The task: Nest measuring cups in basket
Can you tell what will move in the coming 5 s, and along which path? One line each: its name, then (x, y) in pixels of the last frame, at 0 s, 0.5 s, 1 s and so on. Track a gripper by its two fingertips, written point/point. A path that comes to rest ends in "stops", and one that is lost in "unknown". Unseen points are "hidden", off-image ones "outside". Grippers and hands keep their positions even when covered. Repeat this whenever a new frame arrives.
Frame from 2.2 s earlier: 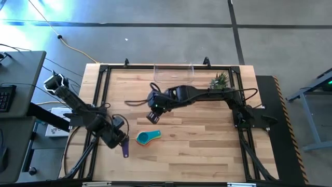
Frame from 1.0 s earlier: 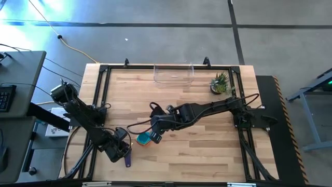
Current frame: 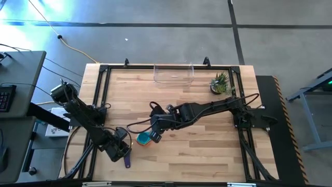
robot's left gripper: (123, 145)/(125, 146) (126, 148)/(127, 149) (128, 152)/(129, 153) (127, 150)/(128, 150) (123, 142)/(124, 143) (116, 132)/(117, 132) (113, 127)/(114, 128) (112, 125)/(112, 126) (109, 122)/(109, 123) (108, 124)/(108, 125) (112, 133)/(113, 134)
robot's right gripper: (154, 126)/(155, 123) (154, 126)/(155, 124) (154, 126)/(155, 124) (154, 131)/(156, 129) (153, 131)/(155, 129) (143, 127)/(145, 125) (133, 122)/(136, 120) (123, 121)/(126, 118) (122, 124)/(124, 121) (127, 132)/(131, 129) (143, 125)/(148, 123)

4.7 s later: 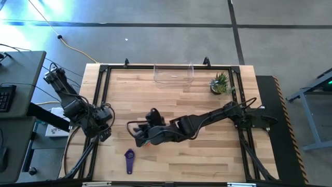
purple measuring cup: (130, 161) (130, 161) (130, 161) (130, 161) (130, 161) (130, 161) (129, 161) (127, 161) (129, 159) (134, 132) (136, 107)
robot's left gripper: (111, 129)/(111, 130) (112, 134)/(112, 136) (115, 138)/(118, 142) (122, 143)/(124, 147) (125, 148)/(127, 152) (125, 149)/(128, 153) (126, 149)/(128, 152) (126, 151)/(126, 151) (127, 151)/(127, 151) (132, 124)/(132, 124) (132, 99)/(132, 100)
robot's right gripper: (134, 129)/(138, 126) (147, 127)/(151, 124) (148, 127)/(151, 124) (149, 127)/(152, 123) (150, 127)/(153, 122) (150, 126)/(153, 122) (150, 126)/(153, 122) (150, 126)/(153, 122) (150, 126)/(153, 122) (148, 113)/(152, 109) (150, 96)/(154, 93)

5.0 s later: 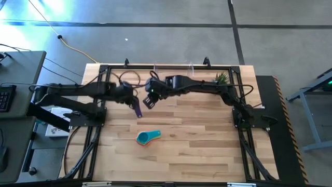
purple measuring cup: (136, 107) (140, 104) (145, 107) stops
robot's left gripper: (132, 99)/(132, 100) (137, 96)/(138, 96) (142, 100)/(143, 100) (144, 100)/(145, 101) (144, 100)/(145, 101) (141, 96)/(142, 97) (134, 92)/(135, 93) (131, 89)/(132, 90) stops
robot's right gripper: (150, 96)/(154, 93) (157, 86)/(160, 83) (158, 83)/(162, 80) (158, 83)/(162, 80) (158, 83)/(162, 80) (158, 84)/(162, 81) (152, 88)/(156, 87) (149, 93)/(153, 92) (148, 99)/(152, 98) (142, 91)/(145, 88) (146, 96)/(149, 94)

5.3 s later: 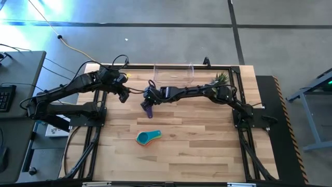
purple measuring cup: (148, 108) (148, 108) (149, 108) (151, 108) (148, 109) (147, 118) (146, 129) (147, 136) stops
robot's left gripper: (129, 90)/(130, 91) (129, 90)/(130, 92) (129, 90)/(130, 92) (129, 90)/(130, 92) (127, 92)/(128, 94) (125, 95)/(127, 96) (126, 99)/(128, 100) (131, 99)/(132, 100) (131, 98)/(132, 99) (131, 98)/(132, 99) (131, 102)/(131, 103)
robot's right gripper: (147, 101)/(150, 98) (149, 101)/(153, 99) (150, 102)/(153, 100) (152, 102)/(152, 102) (147, 101)/(147, 101) (139, 110)/(139, 110) (140, 127)/(140, 127) (139, 133)/(139, 133) (139, 134)/(139, 134) (140, 135)/(139, 133) (140, 133)/(139, 131)

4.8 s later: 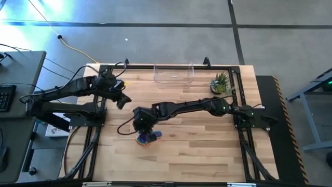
robot's left gripper: (131, 99)/(132, 100) (132, 104)/(132, 106) (129, 107)/(129, 109) (130, 110)/(129, 112) stops
robot's right gripper: (139, 133)/(138, 131) (140, 133)/(139, 130) (139, 131)/(139, 129) (138, 123)/(139, 121) (138, 119)/(139, 117) (136, 124)/(138, 119) (135, 132)/(136, 125) (143, 131)/(142, 123) (146, 134)/(146, 123) (149, 138)/(150, 125) (152, 143)/(152, 130)

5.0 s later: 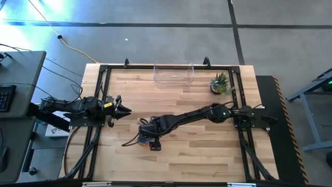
purple measuring cup: (149, 136) (149, 136) (148, 134) (147, 127) (147, 119) (148, 116) (149, 113) (150, 110) (151, 109) (156, 108) (158, 109)
teal and orange nested measuring cups: (148, 137) (148, 137) (146, 136) (145, 128) (146, 120) (147, 116) (149, 113) (149, 111) (151, 109) (156, 109) (158, 109)
robot's right gripper: (152, 142)/(152, 130) (152, 141)/(153, 131) (152, 138)/(152, 132) (151, 133)/(152, 129) (152, 126)/(153, 122) (152, 123)/(154, 119) (154, 117)/(156, 114) (152, 115)/(154, 112) (152, 114)/(155, 111) (160, 113)/(163, 111) (163, 115)/(166, 112)

